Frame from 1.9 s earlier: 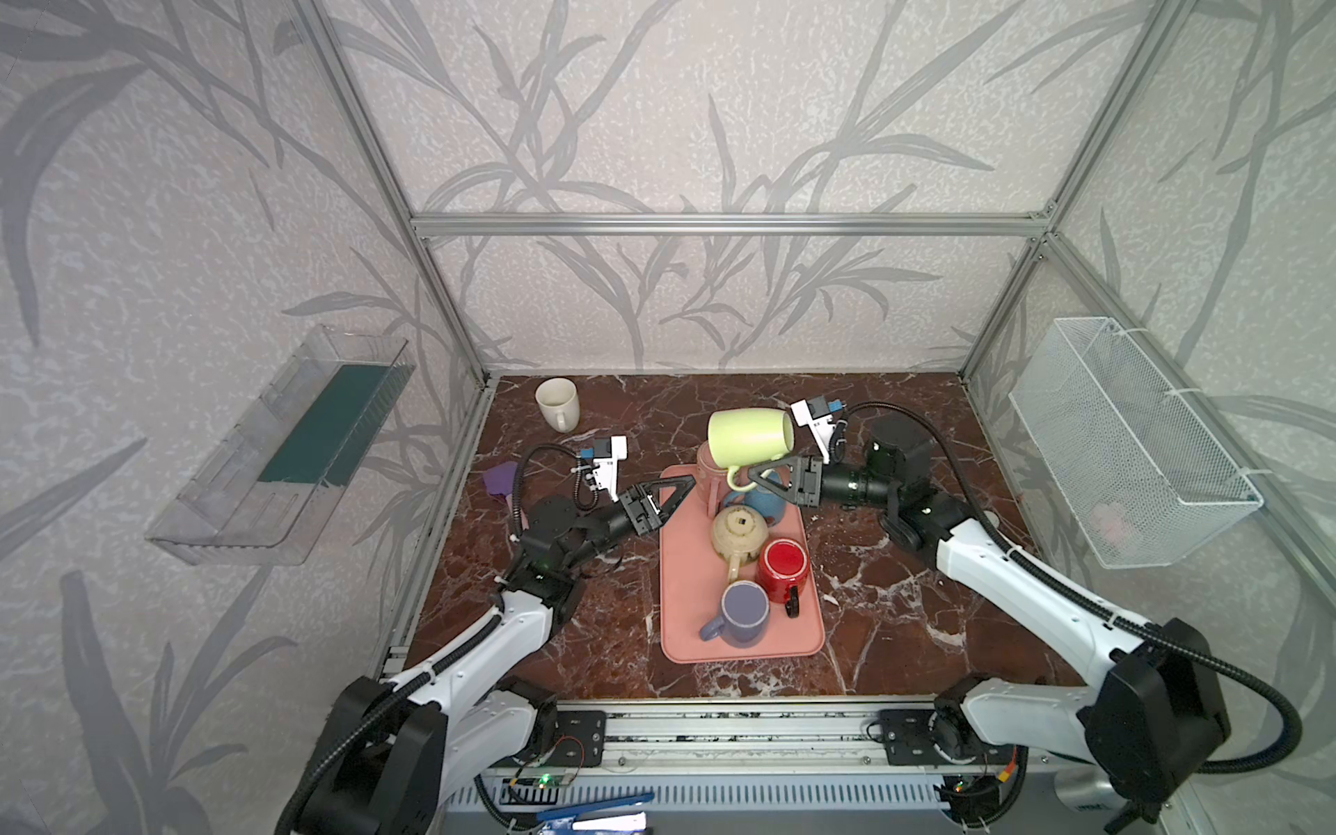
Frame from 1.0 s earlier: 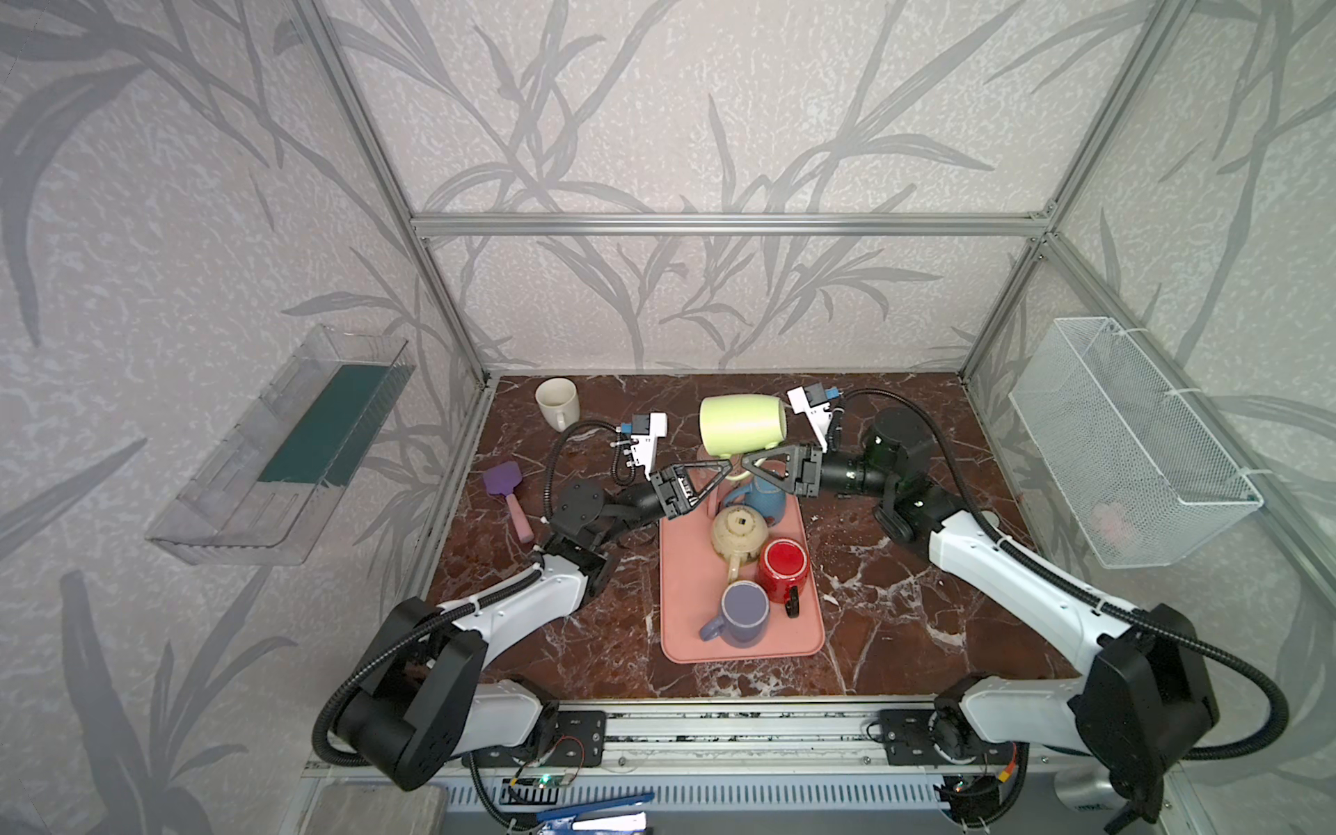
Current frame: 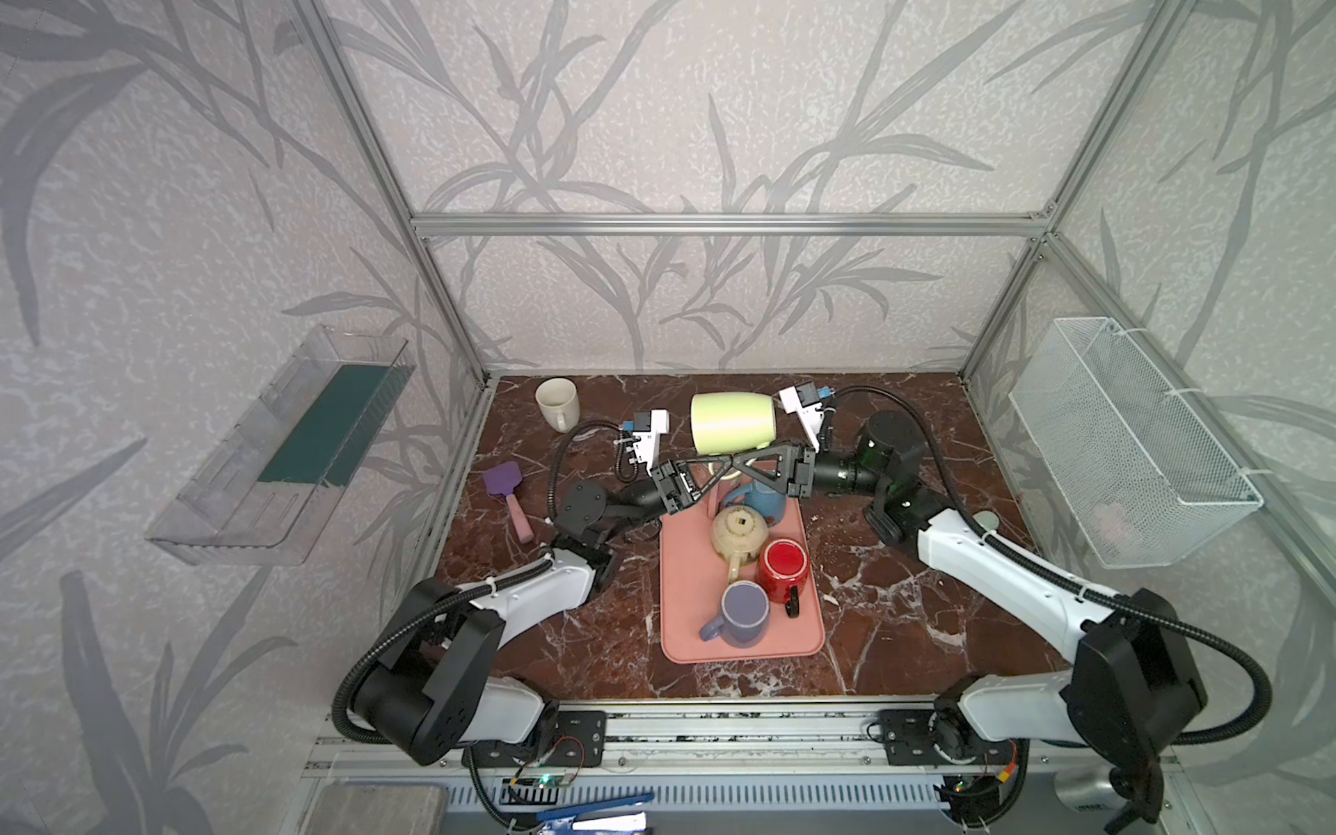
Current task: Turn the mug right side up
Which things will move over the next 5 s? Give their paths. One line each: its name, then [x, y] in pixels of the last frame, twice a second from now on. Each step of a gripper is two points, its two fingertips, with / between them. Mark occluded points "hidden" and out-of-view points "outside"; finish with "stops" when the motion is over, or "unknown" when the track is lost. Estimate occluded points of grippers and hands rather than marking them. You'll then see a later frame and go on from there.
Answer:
light green mug: [733, 426] [731, 434] [715, 450] [665, 461] [622, 462] [607, 444] [605, 419] [603, 404] stops
left gripper: [733, 461]/[729, 457] [729, 472]/[726, 468] [715, 487]/[711, 483] [674, 495]/[670, 490] [635, 495]/[629, 492] [613, 479]/[607, 477] [610, 450]/[604, 448] [609, 428]/[603, 427] [603, 418]/[597, 418] stops
right gripper: [733, 461]/[735, 457] [729, 472]/[733, 463] [731, 485]/[737, 473] [726, 499]/[734, 484] [721, 519]/[734, 500] [720, 540]/[736, 518] [719, 549]/[737, 526] stops

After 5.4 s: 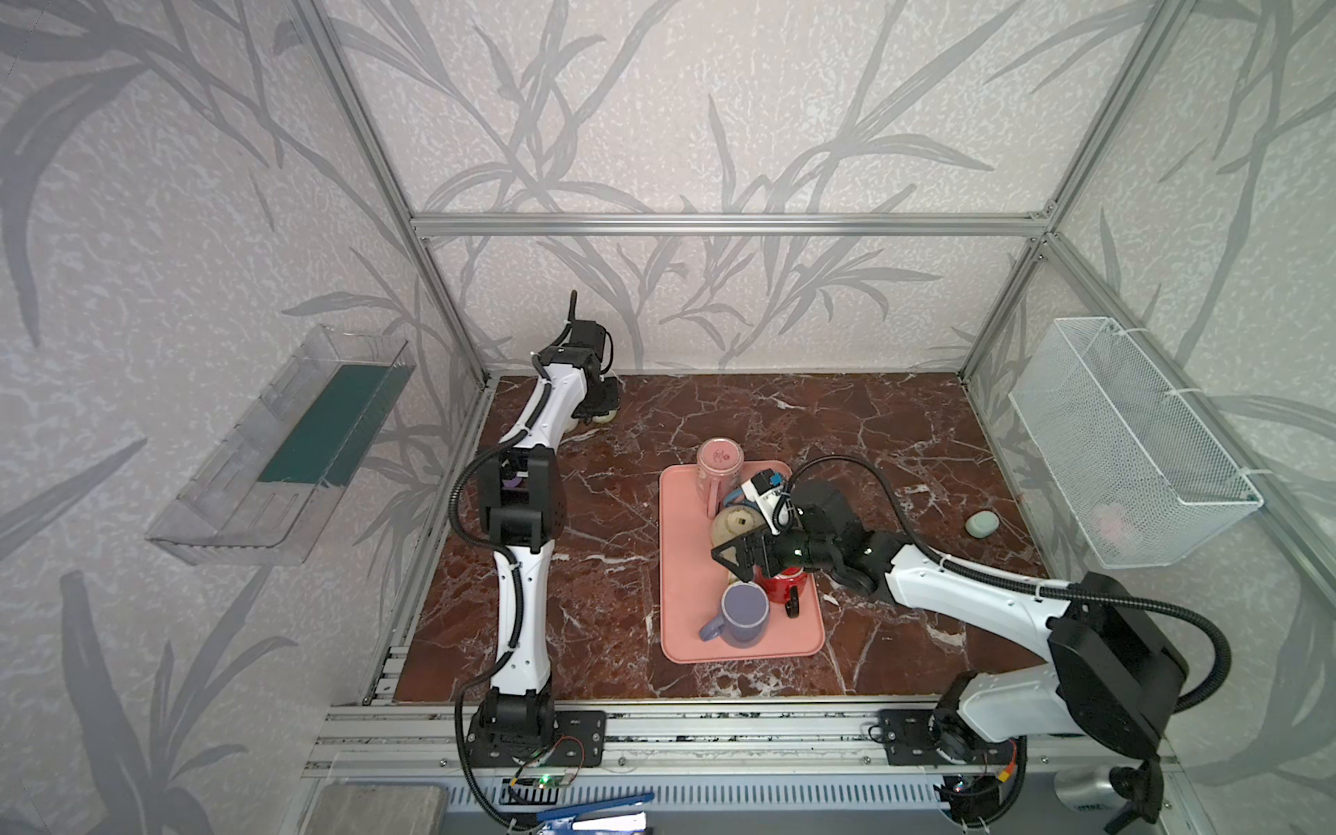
left gripper: [605, 417]/[599, 417] [613, 417]/[592, 417] [619, 416]/[588, 416] [625, 415]/[599, 407] [637, 428]/[629, 401] [646, 486]/[644, 457] [634, 509]/[632, 475] stops
right gripper: [710, 553]/[731, 530] [710, 553]/[731, 530] [712, 553]/[732, 530] [722, 548]/[740, 526] [741, 539]/[757, 520] [782, 564]/[794, 544] [791, 607]/[802, 585] [779, 610]/[797, 597] stops

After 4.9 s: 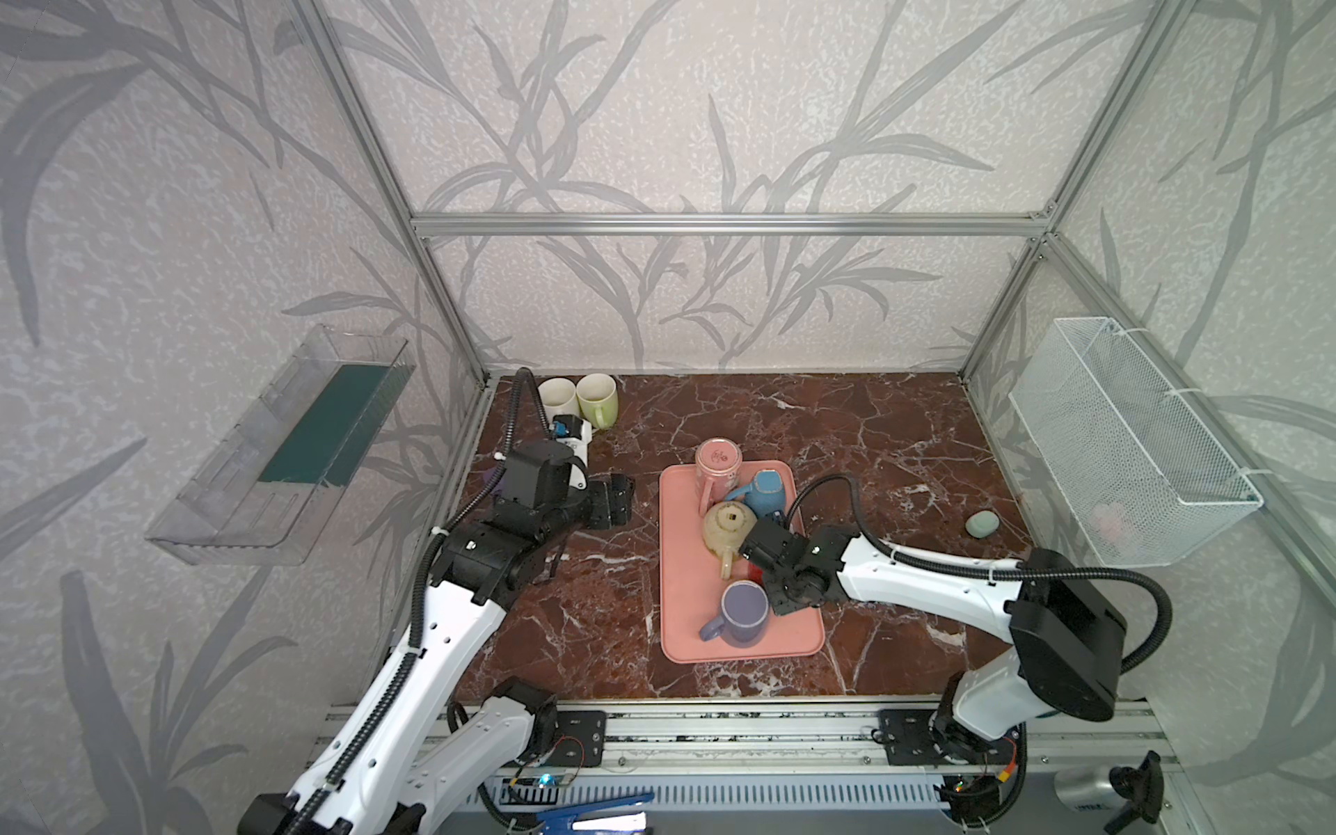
red mug: [768, 564] [780, 557] [793, 540] [789, 516] [775, 484] [762, 453] [751, 443] stops
left gripper: [632, 518]/[632, 480] [639, 516]/[643, 479] [655, 504]/[658, 476] [679, 496]/[680, 479] [708, 499]/[706, 484] [737, 503]/[731, 490] [756, 489]/[747, 480] stops
right gripper: [779, 599]/[787, 595] [793, 593]/[800, 589] [806, 578]/[811, 573] [797, 552]/[801, 547] [780, 520]/[783, 514] [762, 487]/[764, 482] [751, 477]/[753, 473] stops

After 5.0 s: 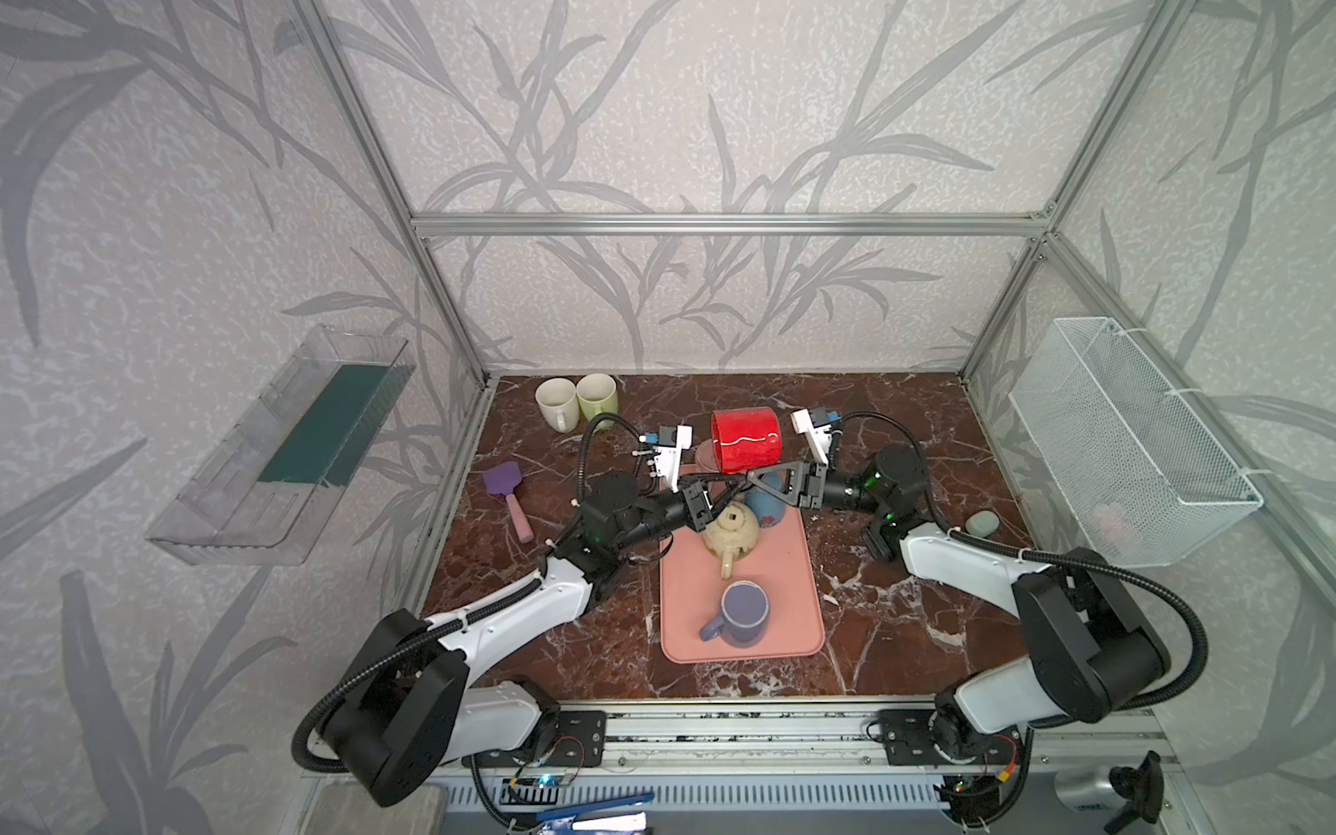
red mug: [747, 443] [735, 447] [713, 450] [670, 442] [653, 418] [656, 406] [651, 399] hidden hidden hidden hidden
left gripper: [751, 482]/[747, 478] [744, 486]/[740, 482] [725, 488]/[721, 484] [680, 480]/[675, 477] [661, 453]/[655, 451] [662, 437]/[656, 435] [660, 420]/[654, 419] [658, 414]/[652, 414] [645, 415]/[639, 415] stops
right gripper: [747, 478]/[751, 470] [743, 486]/[749, 476] [740, 494]/[749, 482] [746, 505]/[758, 492] [756, 526]/[774, 513] [765, 538]/[783, 528] stops

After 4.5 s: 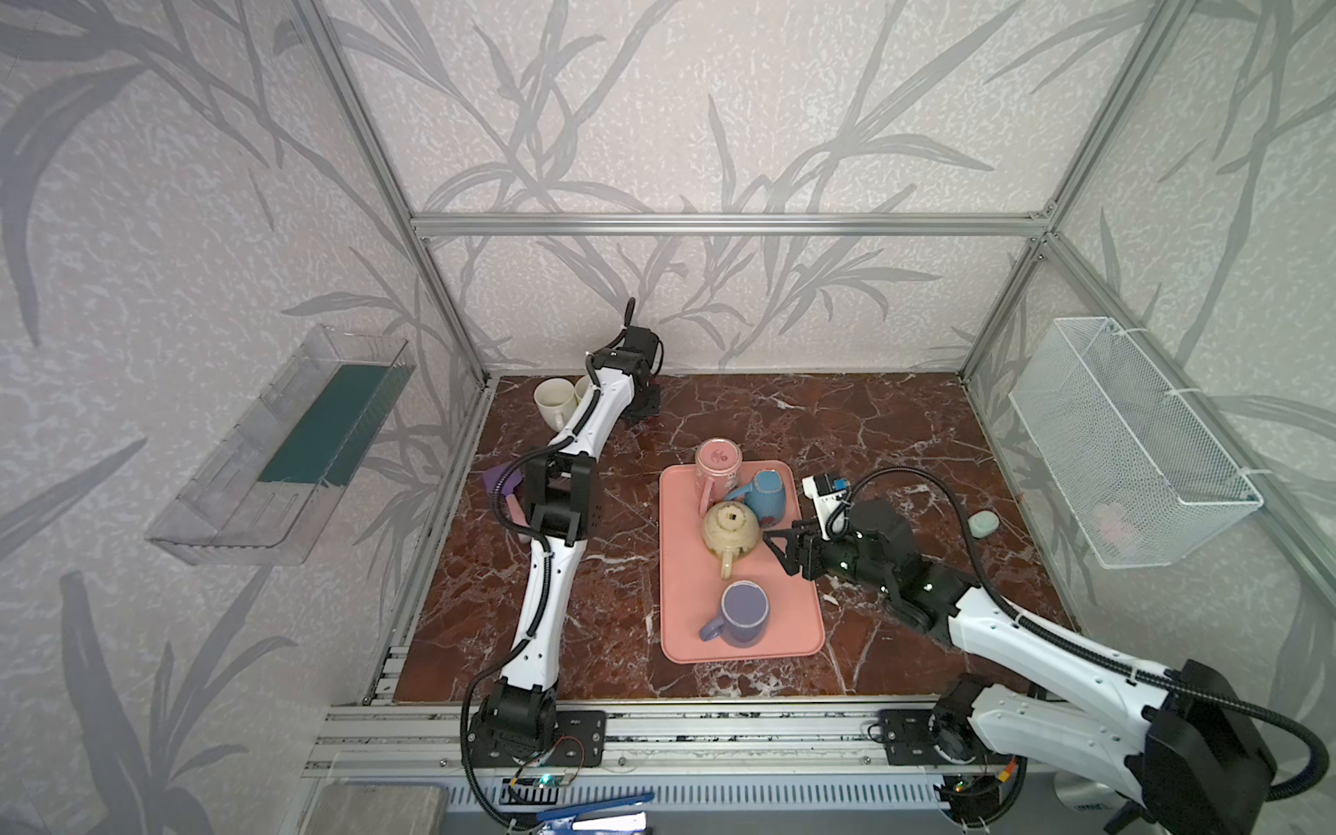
left gripper: [647, 415]/[637, 415] [652, 414]/[631, 414] [665, 403]/[638, 402] [689, 419]/[666, 410] [707, 484]/[692, 463] [714, 509]/[702, 486] [724, 503]/[710, 486] [711, 519]/[702, 497] [698, 536]/[693, 507] [684, 555]/[684, 521] [674, 581]/[674, 546]
right gripper: [762, 536]/[781, 526] [763, 536]/[782, 526] [767, 536]/[785, 525] [775, 536]/[794, 525] [789, 546]/[808, 534] [798, 559]/[817, 549] [795, 564]/[814, 553] [790, 579]/[809, 567] [785, 595]/[804, 580] [778, 615]/[797, 597] [762, 640]/[783, 619]

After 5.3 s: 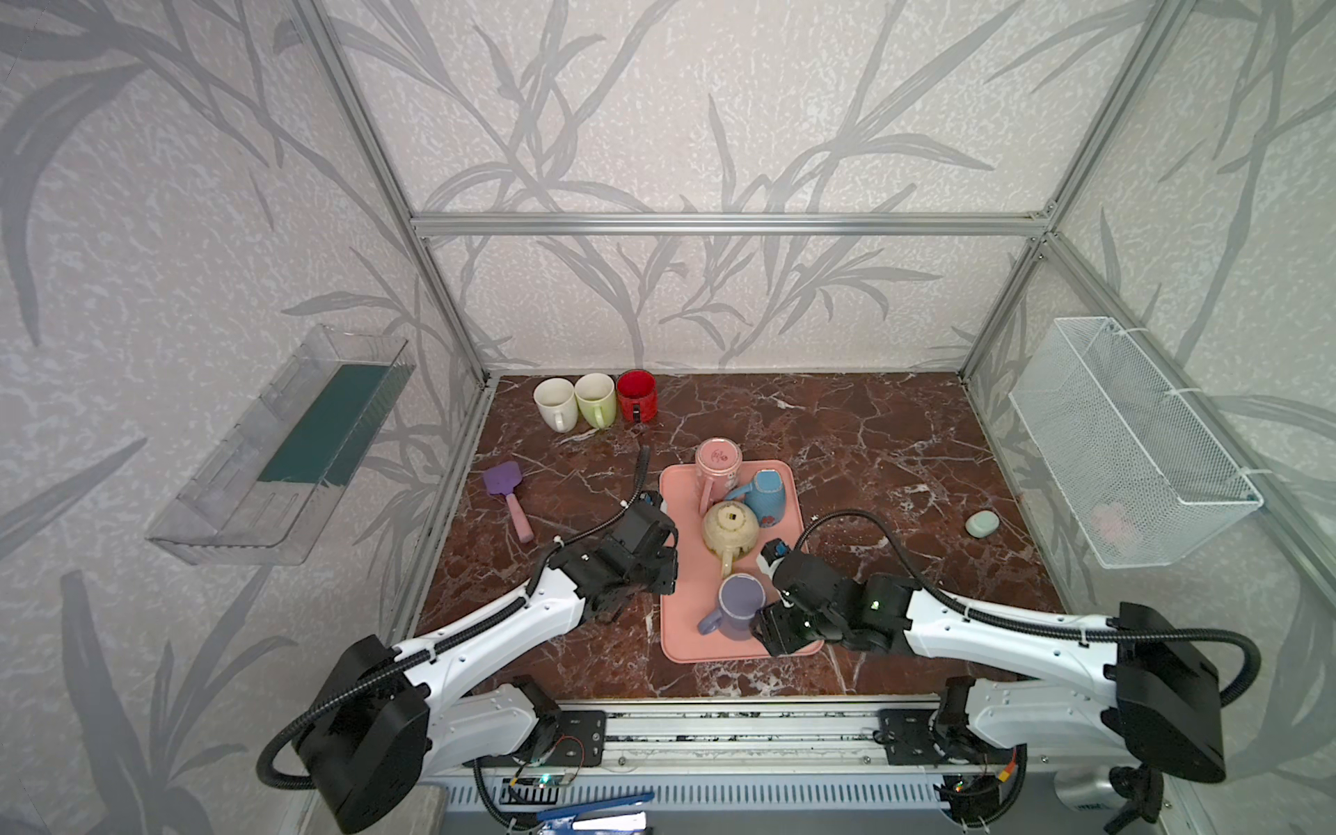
purple mug: [737, 607] [733, 584] [741, 582] [750, 579] [749, 578] [749, 578] hidden hidden hidden hidden [762, 576]
left gripper: [674, 591]/[674, 555] [691, 607]/[693, 574] [718, 630]/[729, 599] [730, 625]/[739, 594] [697, 620]/[710, 576] [673, 627]/[685, 576] [661, 632]/[674, 579] stops
right gripper: [751, 630]/[770, 610] [747, 605]/[764, 584] [760, 593]/[777, 572] [774, 602]/[789, 582] [766, 614]/[779, 593] [743, 610]/[765, 602] [734, 608]/[757, 603] [734, 607]/[751, 603] [738, 606]/[748, 603] [741, 605]/[749, 603] [762, 610]/[770, 607]

